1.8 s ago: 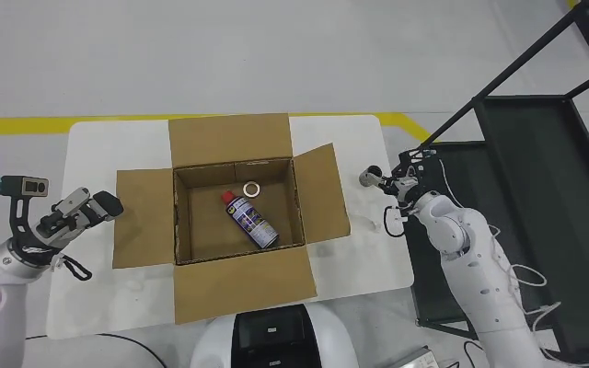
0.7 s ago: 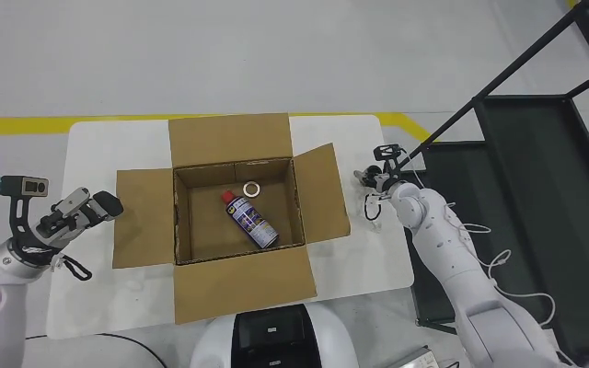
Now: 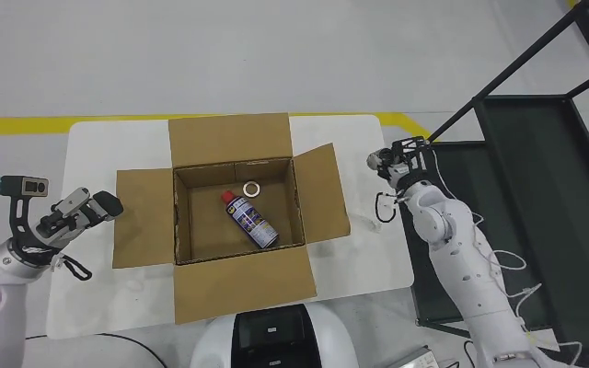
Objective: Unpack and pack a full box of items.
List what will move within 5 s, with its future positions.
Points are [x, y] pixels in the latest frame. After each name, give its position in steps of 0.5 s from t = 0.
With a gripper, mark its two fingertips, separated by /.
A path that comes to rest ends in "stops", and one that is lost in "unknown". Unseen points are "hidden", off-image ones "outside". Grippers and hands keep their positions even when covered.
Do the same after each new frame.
metal cylinder: [377, 160] [338, 156] [300, 181] [262, 204] [225, 216] [226, 221] [229, 228] [236, 239] [238, 239] [241, 240] [243, 241]
robot's left gripper: [121, 196]/[82, 192] [121, 196]/[82, 192] [121, 196]/[82, 192] [121, 196]/[82, 192] [121, 196]/[82, 192] [121, 196]/[82, 192] [121, 196]/[82, 192] [89, 193]/[49, 187] [71, 205]/[44, 189] [130, 205]/[105, 188] [147, 199]/[102, 190]
robot's right gripper: [371, 154]/[388, 150] [329, 160]/[347, 144] [261, 212]/[272, 191] [259, 213]/[269, 192] [216, 228]/[220, 205] [207, 232]/[207, 211] [208, 231]/[208, 207] [209, 237]/[201, 185] [224, 229]/[220, 166] [275, 212]/[291, 152] [335, 207]/[359, 162]

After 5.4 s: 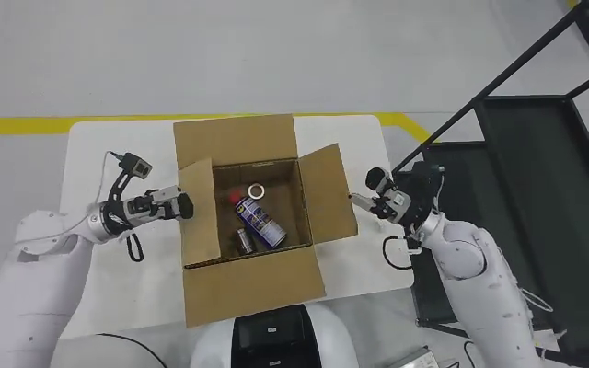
robot's left gripper: [196, 203]/[176, 190] [199, 198]/[192, 189] [201, 201]/[199, 198] [198, 201]/[192, 203] [180, 201]/[155, 204] stops
robot's right gripper: [349, 199]/[369, 172] [293, 233]/[304, 190] [261, 239]/[275, 198] [271, 249]/[280, 200] [305, 261]/[311, 210] [304, 272]/[306, 224] [336, 289]/[334, 258] [312, 311]/[305, 286] [322, 310]/[296, 270] [318, 275]/[296, 242] [303, 265]/[289, 236]

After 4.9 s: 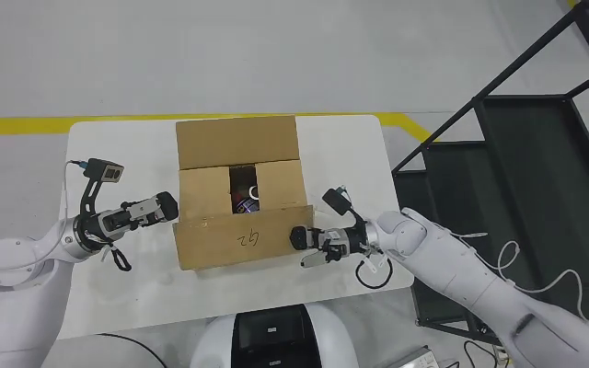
robot's left gripper: [181, 201]/[156, 204] [169, 184]/[148, 185] [162, 149]/[151, 133] [179, 142]/[178, 123] [187, 131]/[167, 111] [205, 178]/[188, 163] [210, 211]/[203, 201] [200, 216]/[198, 207] [203, 220]/[203, 211] stops
robot's right gripper: [305, 265]/[291, 237] [299, 263]/[284, 234] [295, 258]/[281, 229] [296, 256]/[282, 228] [295, 259]/[282, 231] [283, 237]/[281, 215] [280, 228]/[288, 212] [312, 223]/[314, 214] [327, 232]/[322, 238] [339, 208]/[324, 224] [350, 199]/[335, 212]

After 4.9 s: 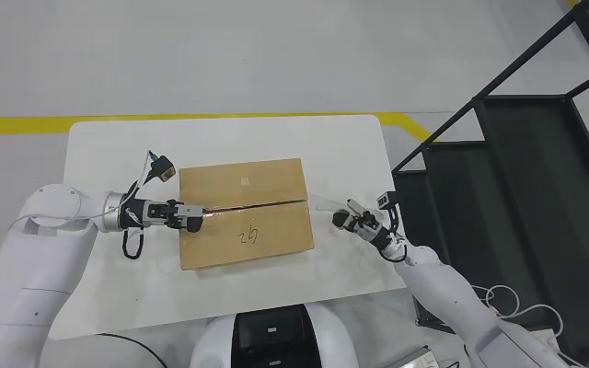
brown cardboard box: [246, 214] [246, 214] [246, 214] [252, 213] [258, 213] [261, 213] [257, 217] [252, 220] stops
clear packing tape strip: [348, 207] [347, 196] [333, 192] [337, 192] [339, 194] [315, 200] [304, 206] [293, 212] [284, 212] [273, 212] [261, 210]
robot's left gripper: [203, 220]/[203, 211] [203, 220]/[203, 211] [203, 220]/[203, 211] [204, 220]/[209, 210] [200, 220]/[207, 209] [203, 221]/[212, 209] [204, 221]/[212, 210] [202, 221]/[210, 210] [198, 211]/[198, 200] [170, 193]/[153, 179] [159, 194]/[138, 180]
robot's right gripper: [351, 200]/[334, 215] [345, 196]/[345, 196] [334, 191]/[334, 191] [328, 194]/[327, 194] [344, 189]/[344, 189] [302, 206]/[302, 206] [282, 215]/[282, 215] [272, 221]/[278, 216] [260, 227]/[274, 214] [235, 230]/[252, 215] [210, 222]/[230, 207]

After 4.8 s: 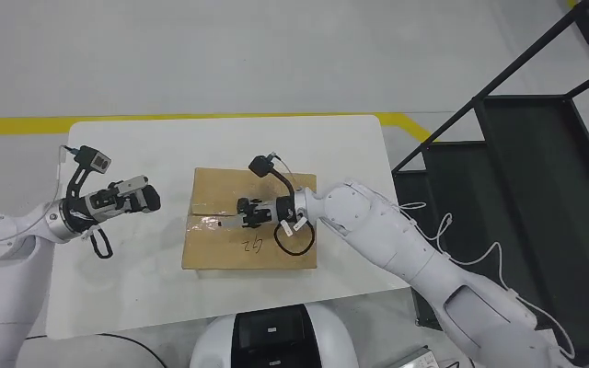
brown cardboard box: [252, 220] [252, 220] [252, 220] [252, 220] [252, 220] [252, 220] [250, 222] [248, 224] [243, 224] [240, 225] [238, 222]
clear packing tape strip: [265, 211] [254, 210] [253, 209] [252, 209] [252, 211] [254, 209] [250, 213] [247, 217] [243, 220] [240, 223] [237, 219]
robot's left gripper: [163, 194]/[144, 180] [154, 196]/[131, 182] [153, 199]/[129, 186] [158, 198]/[136, 186] [156, 198]/[135, 186] [155, 198]/[135, 186] [157, 197]/[138, 184] [159, 197]/[140, 184] [155, 197]/[135, 183] [143, 189]/[115, 177] [115, 177]/[69, 164]
robot's right gripper: [221, 224]/[239, 210] [194, 217]/[217, 204] [186, 213]/[205, 196] [210, 207]/[229, 175] [205, 219]/[223, 184] [209, 200]/[210, 198] [212, 204]/[212, 204] [213, 217]/[213, 216] [198, 222]/[198, 222] [194, 218]/[194, 218] [188, 236]/[199, 202]

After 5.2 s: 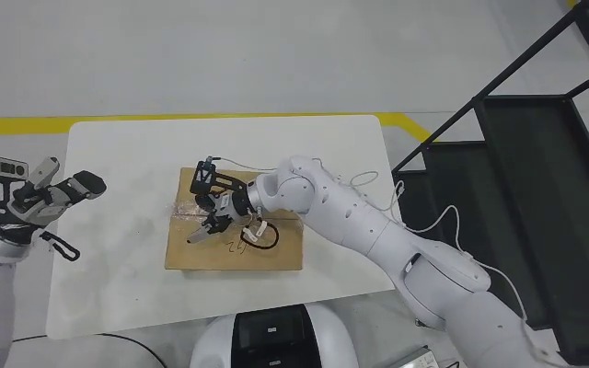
robot's left gripper: [102, 174]/[51, 161] [94, 177]/[42, 163] [97, 177]/[45, 163] [100, 176]/[47, 164] [108, 179]/[58, 168] [93, 183]/[37, 174] [73, 191]/[10, 184] [84, 189]/[25, 180] [95, 187]/[40, 178] [85, 190]/[27, 182] [89, 189]/[31, 181]
robot's right gripper: [190, 243]/[201, 198] [188, 249]/[198, 196] [199, 233]/[213, 197] [217, 222]/[232, 202] [219, 212]/[241, 212] [187, 221]/[212, 219] [161, 204]/[189, 205] [179, 198]/[196, 197] [202, 197]/[219, 204] [177, 201]/[201, 207] [179, 204]/[197, 204]

